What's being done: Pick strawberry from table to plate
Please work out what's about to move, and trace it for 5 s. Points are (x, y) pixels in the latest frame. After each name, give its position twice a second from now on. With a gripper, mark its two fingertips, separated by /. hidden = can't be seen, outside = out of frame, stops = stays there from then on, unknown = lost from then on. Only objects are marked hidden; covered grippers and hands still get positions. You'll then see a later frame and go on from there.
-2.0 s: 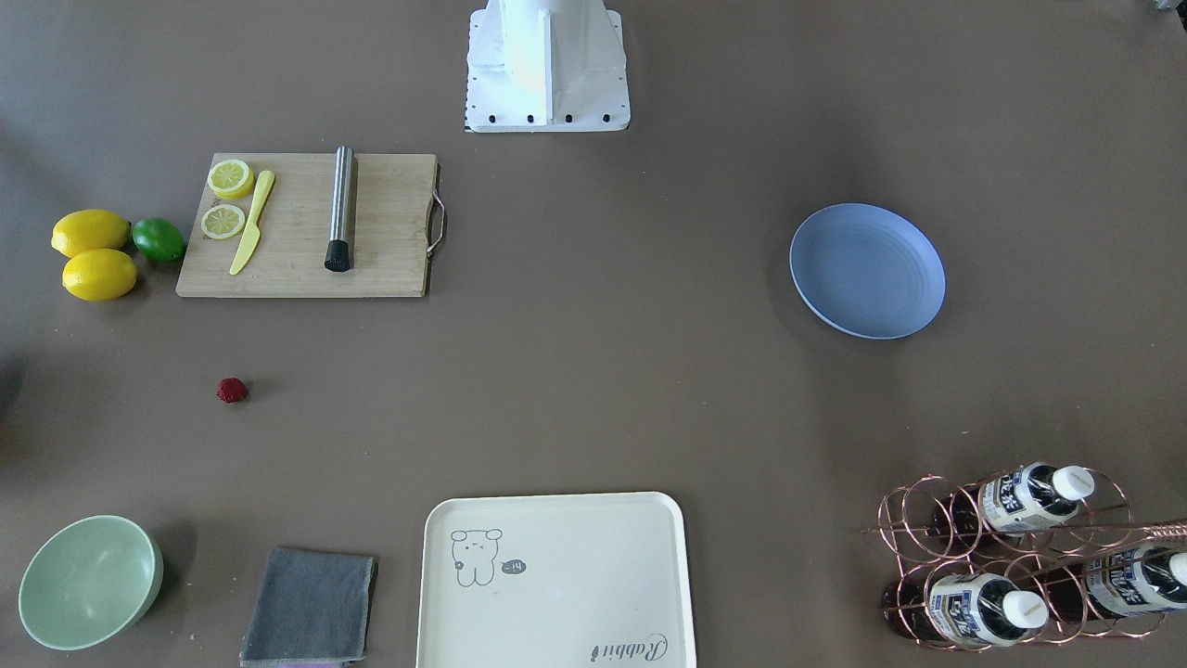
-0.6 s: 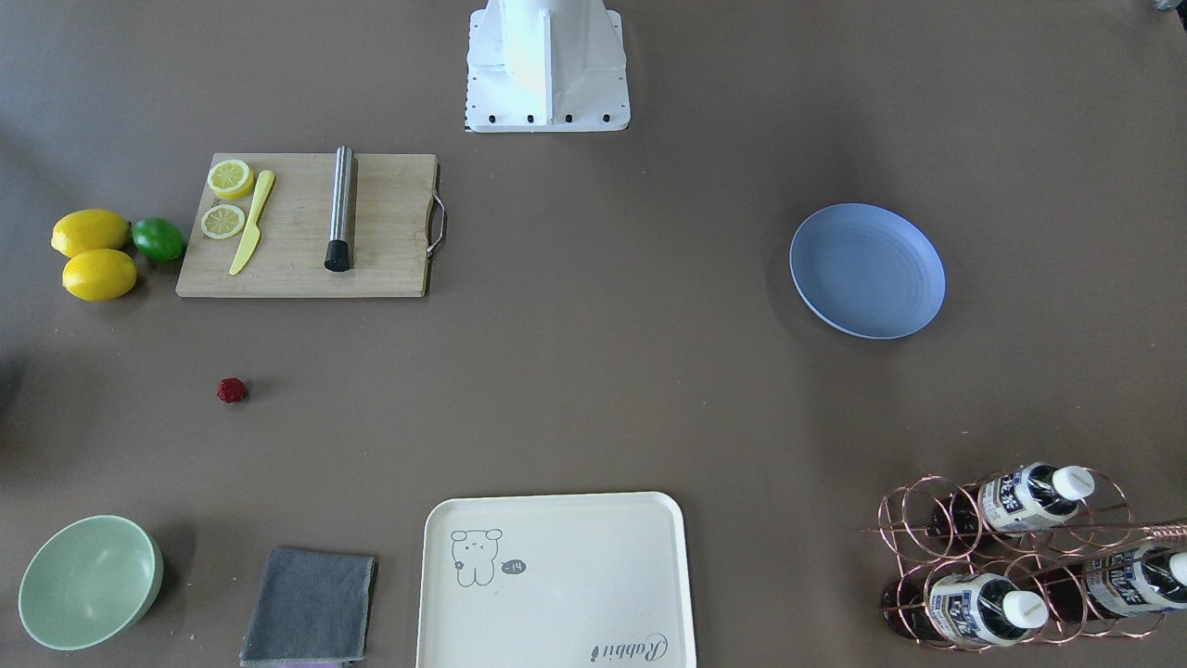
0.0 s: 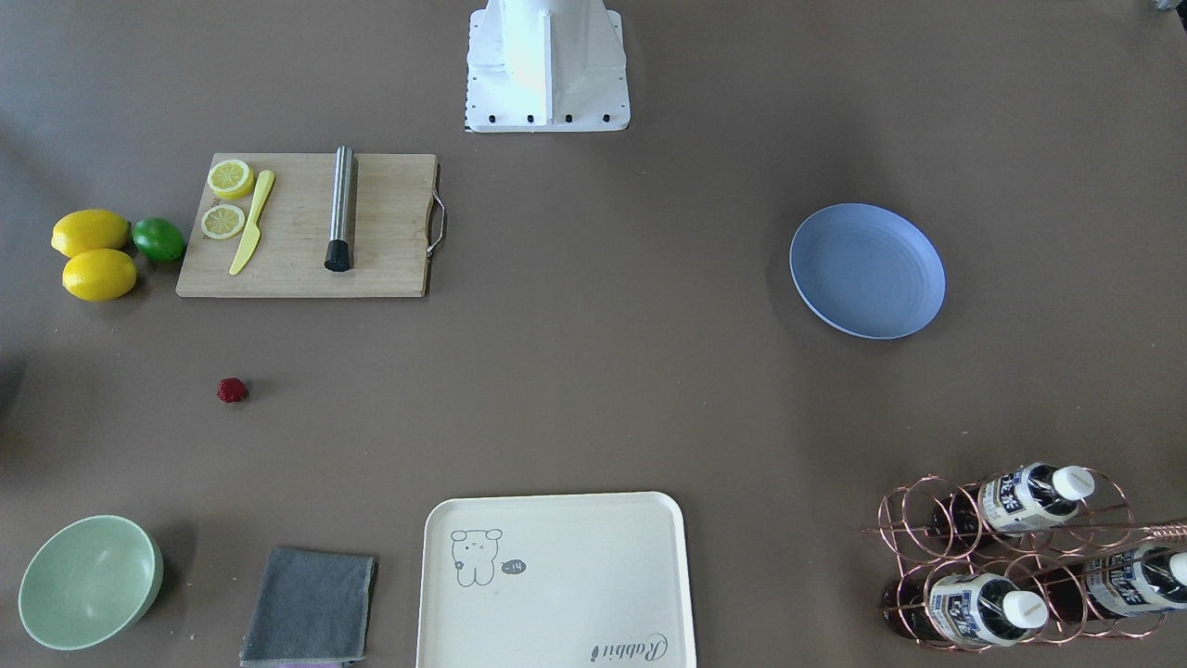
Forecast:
blue round plate: (866, 271) (866, 271) (866, 271) (866, 271) (866, 271) (866, 271) (865, 271) (850, 273) (835, 275) (800, 284) (688, 319)
robot's left gripper: outside outside outside outside/(1154, 256) (1082, 312)/(1022, 294) (998, 304)/(947, 285) (957, 300)/(912, 283) (945, 299)/(921, 289) (922, 289)/(919, 288) (872, 307)/(869, 305) (763, 337)/(760, 335)

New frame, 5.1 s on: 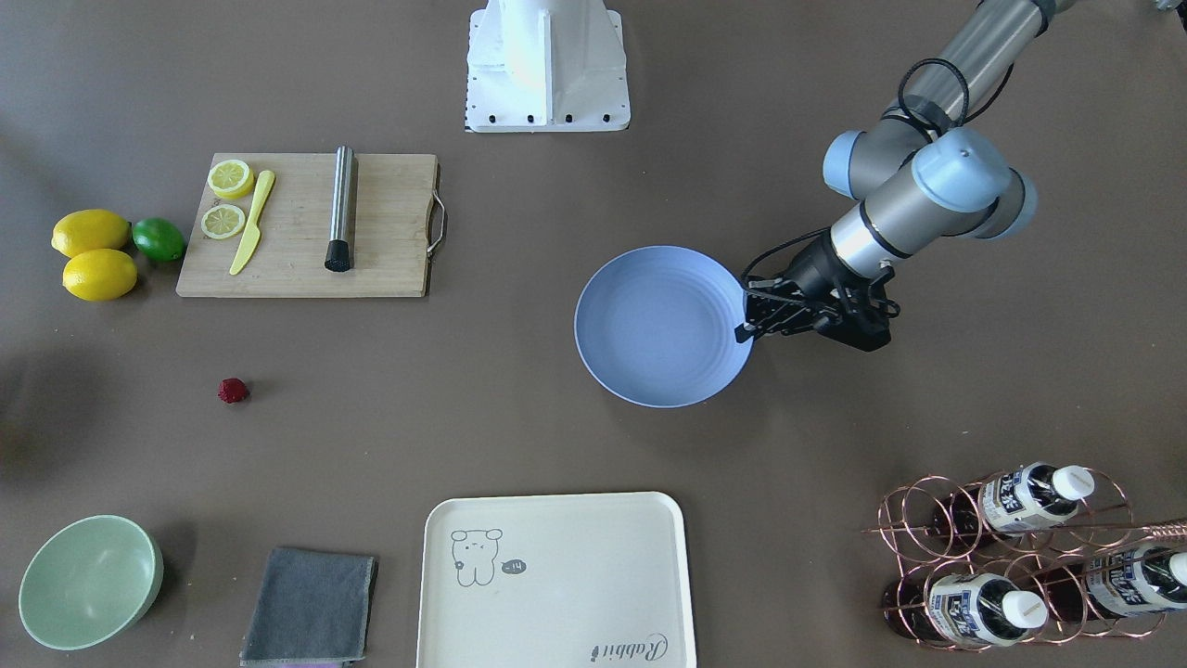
blue round plate: (664, 327) (619, 332) (574, 338) (549, 342) stops
robot's left gripper: (736, 338)/(733, 337) (642, 333)/(638, 333) (626, 341)/(623, 340) (642, 349)/(624, 345) (790, 348)/(728, 330) (1051, 327)/(980, 298) outside/(1184, 261) outside stops
robot's right gripper: outside outside outside outside (14, 339)/outside (145, 356)/(63, 358) (213, 356)/(134, 360) (244, 379)/(170, 383) (250, 394)/(185, 397) (260, 393)/(206, 394) (260, 391)/(235, 392)

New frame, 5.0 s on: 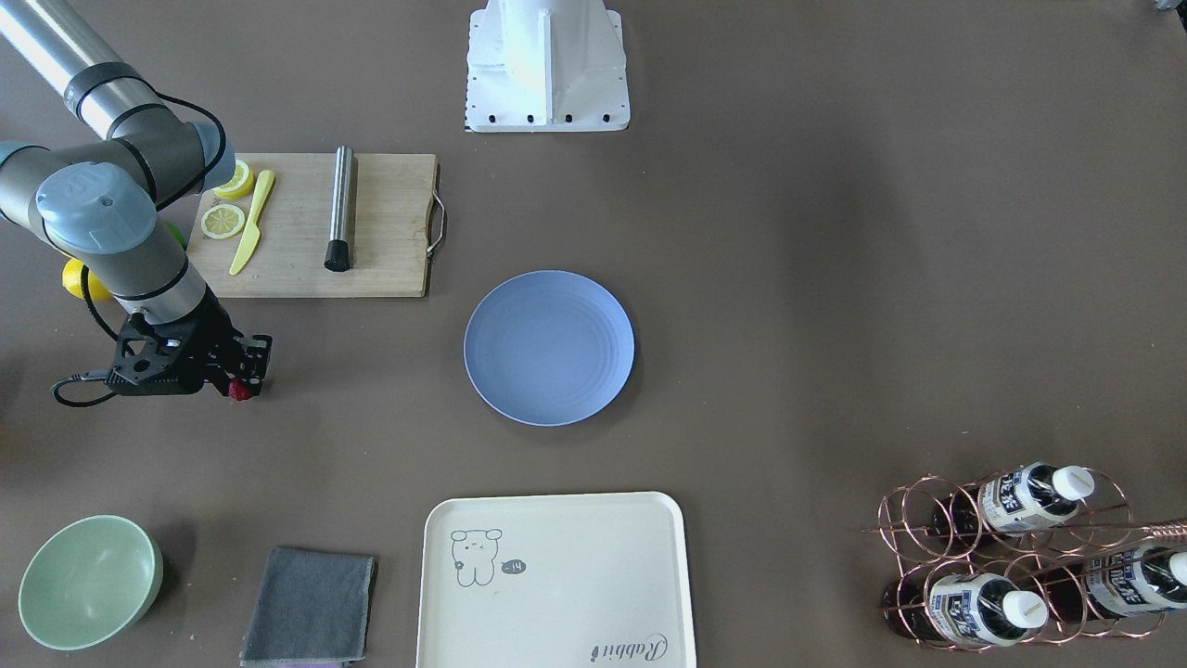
small red strawberry: (241, 388) (333, 381) (413, 368) (493, 353) (547, 343) stops
robot's right gripper: (258, 391)/(233, 392) (338, 388)/(314, 385) (487, 365)/(466, 358) (555, 352)/(533, 346) (561, 345)/(539, 339) (566, 355)/(506, 340) (416, 384)/(342, 371) (122, 364)/(29, 367) outside outside outside

